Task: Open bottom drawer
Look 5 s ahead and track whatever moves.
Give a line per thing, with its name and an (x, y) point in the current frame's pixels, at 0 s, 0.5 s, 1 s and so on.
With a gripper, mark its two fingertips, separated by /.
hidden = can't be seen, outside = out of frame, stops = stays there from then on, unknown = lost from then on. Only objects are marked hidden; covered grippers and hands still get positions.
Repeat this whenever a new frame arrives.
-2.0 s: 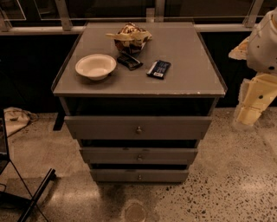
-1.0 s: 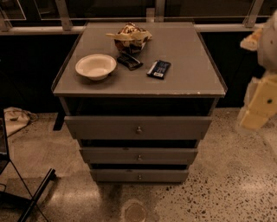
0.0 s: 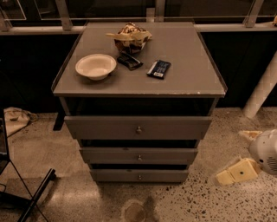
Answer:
robot gripper with yellow fingers: (217, 180)/(239, 133) (212, 165)/(229, 138) (208, 163)/(215, 151) (201, 167)/(202, 163) (192, 173)/(193, 170) (187, 171)/(189, 168) (187, 173)/(188, 170) (181, 184)/(183, 181) (178, 192)/(180, 189) (176, 195)/(178, 192) (175, 191)/(176, 188)

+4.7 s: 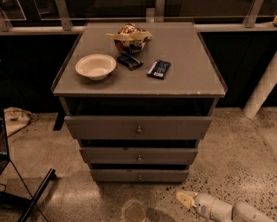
robot gripper with yellow fingers: (176, 195)/(177, 192) (174, 189)/(176, 186) (173, 183)/(175, 180) (173, 177)/(175, 175) (173, 174)/(175, 172) (171, 171)/(173, 169) (169, 168)/(171, 166) stops

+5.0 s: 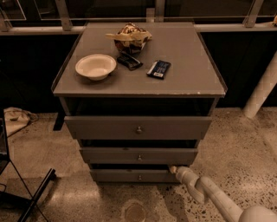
robot gripper with yellow fingers: (168, 167)/(171, 165) (168, 167)/(170, 165) (167, 169)/(169, 167) (167, 171)/(168, 169) (167, 174)/(168, 171) (169, 171)/(170, 168) (166, 169)/(168, 167) (164, 168)/(165, 166) (164, 169)/(165, 166) (163, 170)/(164, 168) (164, 172)/(165, 170)

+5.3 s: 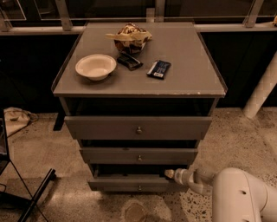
gray wooden drawer with knob: (139, 174) (139, 177) (139, 180) (139, 182) (139, 185) (139, 186) (139, 188) (139, 190) stops
robot gripper with yellow fingers: (164, 173)/(165, 171) (166, 177)/(167, 175) (168, 182)/(169, 179) (171, 188)/(172, 185) (174, 193)/(174, 190) (173, 194)/(173, 191) (170, 198)/(170, 195) (170, 201)/(170, 198) (170, 203)/(170, 200) (175, 205)/(176, 202) (180, 206)/(181, 203)

